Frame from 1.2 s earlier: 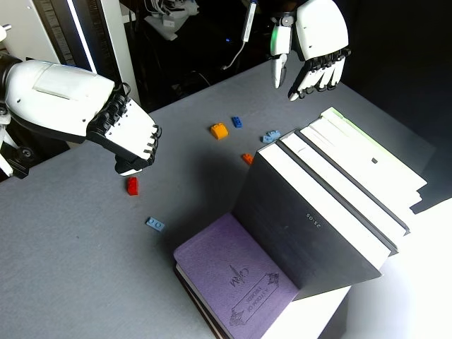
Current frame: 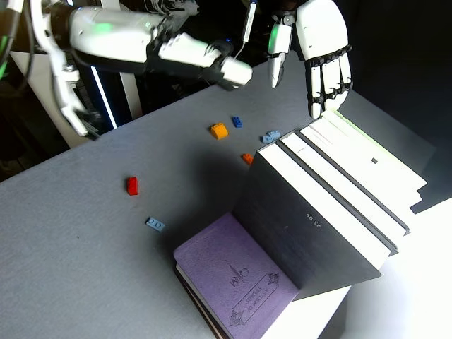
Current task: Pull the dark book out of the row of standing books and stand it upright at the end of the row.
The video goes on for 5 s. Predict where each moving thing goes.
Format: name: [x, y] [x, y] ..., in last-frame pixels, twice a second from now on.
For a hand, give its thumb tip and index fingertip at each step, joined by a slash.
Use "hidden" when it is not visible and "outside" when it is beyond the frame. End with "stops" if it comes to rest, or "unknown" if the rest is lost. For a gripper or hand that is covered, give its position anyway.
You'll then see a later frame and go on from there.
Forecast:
black hardcover book: [314, 208] [314, 208] [314, 208] [310, 201] [296, 184] [275, 164] [255, 151] [239, 144] [238, 158] [237, 172] [237, 184]
left robot hand: [169, 64]/[232, 86] [203, 73]/[267, 110] [228, 91]/[292, 133] [228, 101]/[290, 140] [205, 78]/[265, 121] [180, 57]/[235, 103] [160, 57]/[206, 101] [145, 61]/[182, 102] [143, 83]/[176, 119] [142, 106]/[170, 136] [139, 124]/[163, 149]

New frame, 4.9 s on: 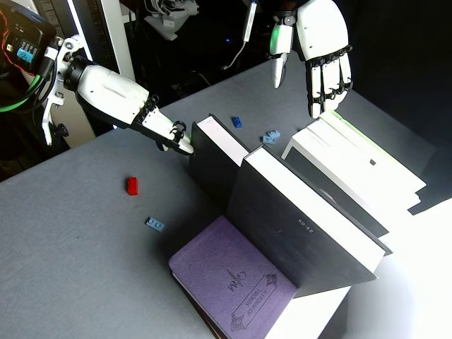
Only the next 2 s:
left robot hand: [141, 124]/[165, 150] [132, 108]/[158, 138] [115, 111]/[151, 145] [95, 148]/[122, 186] [85, 173]/[97, 215]
right robot hand: [276, 87]/[315, 117] [276, 87]/[315, 117] [275, 87]/[314, 117] [275, 87]/[308, 114] [275, 87]/[303, 111]

